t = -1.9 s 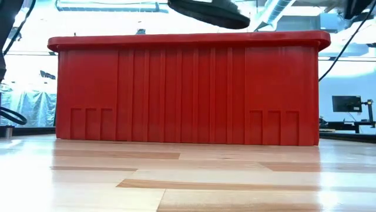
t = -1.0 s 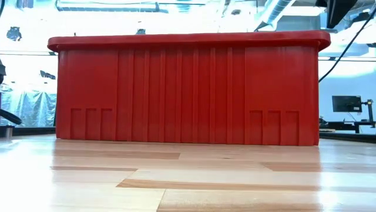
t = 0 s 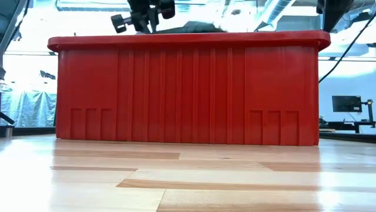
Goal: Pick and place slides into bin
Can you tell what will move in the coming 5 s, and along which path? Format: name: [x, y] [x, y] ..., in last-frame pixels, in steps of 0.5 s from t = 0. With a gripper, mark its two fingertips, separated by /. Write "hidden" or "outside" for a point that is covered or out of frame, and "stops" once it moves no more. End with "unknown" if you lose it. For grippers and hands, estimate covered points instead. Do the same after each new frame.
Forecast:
black slide sandal: [189, 35] [187, 39] [185, 43] [183, 46] hidden hidden hidden hidden hidden hidden hidden
robot's left gripper: [152, 33]/[152, 33] [157, 54]/[156, 54] [163, 70]/[163, 70] [167, 84]/[167, 85] [185, 96]/[184, 96] [189, 102]/[188, 102] [201, 97]/[195, 99] [202, 96]/[192, 101] [205, 79]/[197, 85] [191, 12]/[192, 17] outside
robot's right gripper: [325, 32]/[324, 34] [319, 35]/[320, 38] [315, 38]/[316, 40] [312, 40]/[313, 42] [310, 41]/[312, 43] [310, 41]/[311, 43] [308, 41]/[310, 43] [308, 41]/[310, 43] [304, 42]/[305, 44] [287, 38]/[288, 38] [264, 22]/[265, 22]

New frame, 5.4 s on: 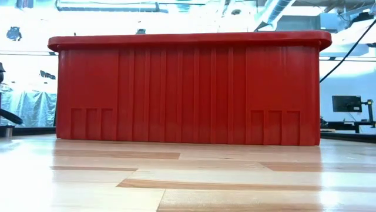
robot's right gripper: outside [219, 31]/[220, 32] [224, 72]/[226, 73] [225, 97]/[227, 97] [226, 108]/[228, 108] [223, 106]/[224, 107] [220, 105]/[219, 106] [212, 97]/[212, 97] [224, 98]/[224, 98] [229, 107]/[229, 107] [239, 116]/[239, 116]

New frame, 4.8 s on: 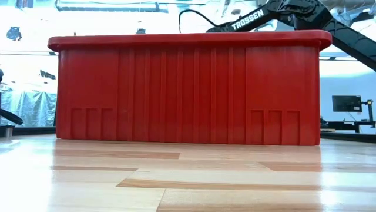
red plastic bin: [190, 88] [190, 88] [190, 88] [190, 88] [190, 88] [190, 88] [190, 88] [190, 88] [190, 88] [199, 89] [206, 90]
robot's right gripper: [239, 114]/[239, 114] [236, 115]/[236, 115] [219, 101]/[219, 101] [203, 106]/[203, 106] [208, 122]/[208, 122] [223, 120]/[223, 120] [196, 121]/[196, 121] [203, 121]/[203, 121] [214, 125]/[214, 125] [221, 126]/[221, 126] [227, 125]/[227, 125]

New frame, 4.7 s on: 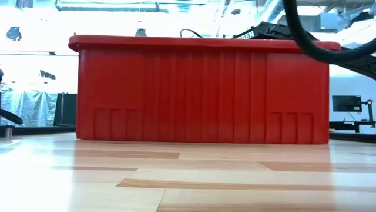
robot's right gripper: [223, 125]/[223, 125] [226, 120]/[226, 120] [220, 116]/[220, 116] [199, 114]/[199, 114] [203, 123]/[203, 123] [210, 122]/[210, 122] [216, 122]/[216, 122] [208, 107]/[208, 107] [188, 102]/[188, 102] [171, 95]/[171, 95] [205, 105]/[205, 105]

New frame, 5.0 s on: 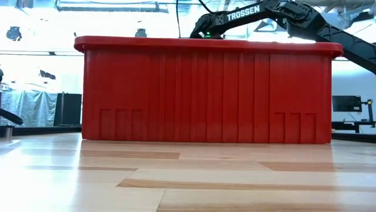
robot's left gripper: outside outside outside outside [78, 9]/outside [85, 18]/[81, 7] [94, 37]/[87, 24] [89, 26]/[75, 9] outside outside outside
robot's right gripper: [205, 105]/[205, 105] [207, 54]/[207, 54] outside outside outside [315, 3]/[315, 3] outside outside outside outside outside

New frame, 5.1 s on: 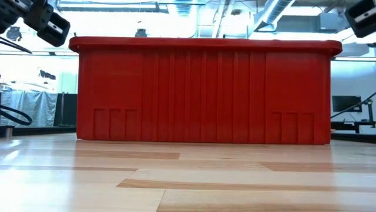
robot's left gripper: outside outside [43, 3]/outside [50, 11]/outside [41, 20]/outside [43, 43]/[12, 23] stops

